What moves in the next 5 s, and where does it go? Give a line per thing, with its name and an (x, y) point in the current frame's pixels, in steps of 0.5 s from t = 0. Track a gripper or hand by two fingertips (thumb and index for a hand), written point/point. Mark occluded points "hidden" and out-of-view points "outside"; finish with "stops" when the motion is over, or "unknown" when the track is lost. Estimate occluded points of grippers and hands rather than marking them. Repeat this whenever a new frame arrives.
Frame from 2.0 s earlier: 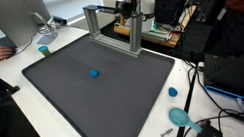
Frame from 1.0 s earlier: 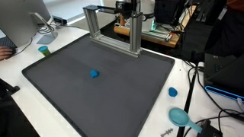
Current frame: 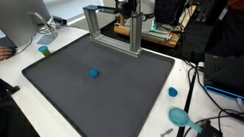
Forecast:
wooden roller with black grip block: (123, 21) (123, 21) (123, 21) (123, 21) (123, 21) (122, 21) (117, 20) (112, 20) (103, 21) (94, 28) (93, 40)
human hand: (8, 48)/(13, 50) (8, 48)/(13, 50) (8, 48)/(13, 50) (8, 48)/(13, 50) (8, 48)/(13, 50) (8, 48)/(13, 50) (7, 50)/(12, 52) (6, 52)/(11, 54) stops
gripper: (116, 0)/(128, 3) (116, 1)/(128, 4) (116, 1)/(127, 4) (117, 4)/(127, 6) (118, 6)/(126, 8) (118, 7)/(128, 8) (118, 8)/(124, 8) (116, 7)/(122, 8) (101, 1)/(106, 3) (88, 14)/(94, 16) (91, 21)/(96, 23)

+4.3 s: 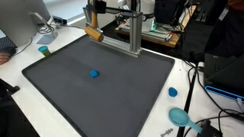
wooden roller with black grip block: (95, 24) (94, 34) (92, 46) (89, 58) (90, 60) (91, 62) (92, 63) (92, 63) (94, 64) stops
gripper: (92, 4)/(97, 7) (89, 17)/(95, 19) (90, 30)/(96, 32) (84, 42)/(88, 45) (85, 46)/(88, 49) (86, 47)/(90, 50) (87, 47)/(91, 51) (87, 49)/(91, 52) (89, 50)/(93, 54) (88, 51)/(91, 55) (88, 51)/(91, 56)

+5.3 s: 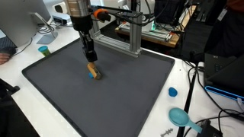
wooden roller with black grip block: (93, 65) (92, 66) (91, 67) (89, 67) (87, 68) (84, 69) (74, 71) (76, 69) (80, 67) (83, 65) (85, 63)
blue play dough lump: (93, 75) (93, 75) (92, 75) (92, 74) (92, 74) (89, 73) (75, 75) (79, 74) (84, 72) (86, 71) (88, 69)
gripper: (88, 52)/(91, 56) (88, 52)/(90, 56) (86, 52)/(88, 57) (85, 53)/(85, 58) (83, 53)/(83, 58) (80, 53)/(80, 59) (72, 55)/(72, 61) (71, 55)/(71, 60) (75, 53)/(77, 57) (77, 50)/(81, 54) (80, 49)/(83, 53)

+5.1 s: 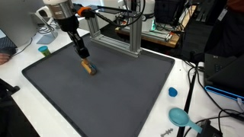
wooden roller with black grip block: (86, 62) (76, 56) (66, 49) (67, 45) (64, 44) (59, 44) (64, 46) (66, 46) (71, 44) (80, 45) (83, 44)
gripper: (79, 49)/(83, 53) (77, 48)/(79, 52) (60, 34)/(61, 36) (57, 29)/(62, 30) (56, 25)/(65, 25) (46, 27)/(58, 27) (56, 33)/(67, 32) (54, 33)/(65, 32) (63, 33)/(72, 31) (72, 35)/(80, 32) (74, 36)/(82, 34)

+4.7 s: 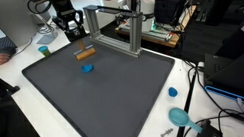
wooden roller with black grip block: (81, 45) (84, 44) (85, 42) (86, 43) (83, 46) (80, 50) (81, 52) (82, 53) (83, 55) (84, 56) (85, 57)
gripper: (73, 36)/(80, 33) (75, 36)/(83, 33) (76, 34)/(84, 32) (77, 34)/(84, 33) (74, 37)/(81, 35) (71, 41)/(79, 39) (73, 43)/(81, 42) (75, 44)/(83, 43) (76, 47)/(84, 45) (76, 47)/(84, 46) (77, 49)/(85, 47)

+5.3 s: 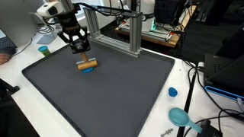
wooden roller with black grip block: (85, 57) (86, 62) (87, 65) (82, 58) (83, 59) (82, 59) (82, 59) (83, 59) stops
gripper: (77, 49)/(84, 47) (77, 51)/(85, 49) (79, 56)/(87, 54) (74, 47)/(82, 46) (77, 50)/(85, 49) stops

